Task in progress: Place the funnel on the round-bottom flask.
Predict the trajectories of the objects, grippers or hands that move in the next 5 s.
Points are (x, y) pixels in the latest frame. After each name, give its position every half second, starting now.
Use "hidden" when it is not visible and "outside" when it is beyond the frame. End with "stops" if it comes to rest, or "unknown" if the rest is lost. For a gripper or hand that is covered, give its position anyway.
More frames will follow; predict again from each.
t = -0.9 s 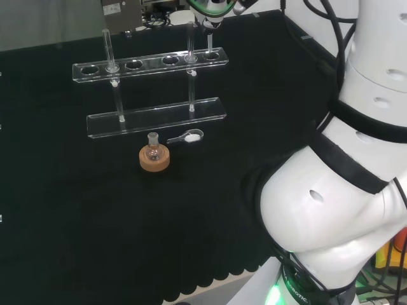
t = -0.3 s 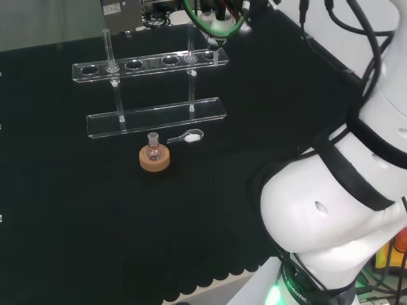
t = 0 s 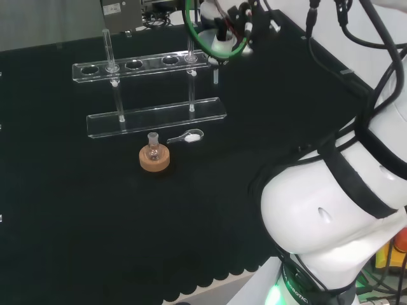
translucent plastic funnel: (216, 51) (197, 72) (181, 91) (170, 96) (162, 100) (156, 102) (151, 104) (150, 107) stops
robot's hand: (216, 47) (199, 67) (182, 86) (170, 89) (160, 94) (152, 94) (149, 97) (148, 102) stops

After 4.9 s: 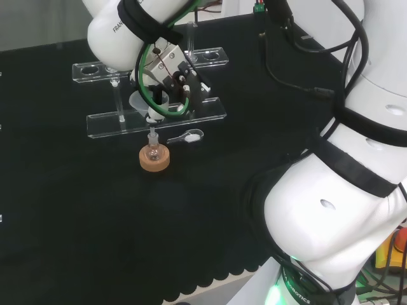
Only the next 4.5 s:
translucent plastic funnel: (150, 109) (151, 110) (150, 115) (153, 119) (153, 120) (152, 120) (147, 119) (146, 120) (148, 120) (150, 121)
robot's hand: (149, 103) (150, 103) (150, 108) (152, 113) (154, 113) (152, 114) (145, 112) (146, 114) (148, 115) (150, 115)

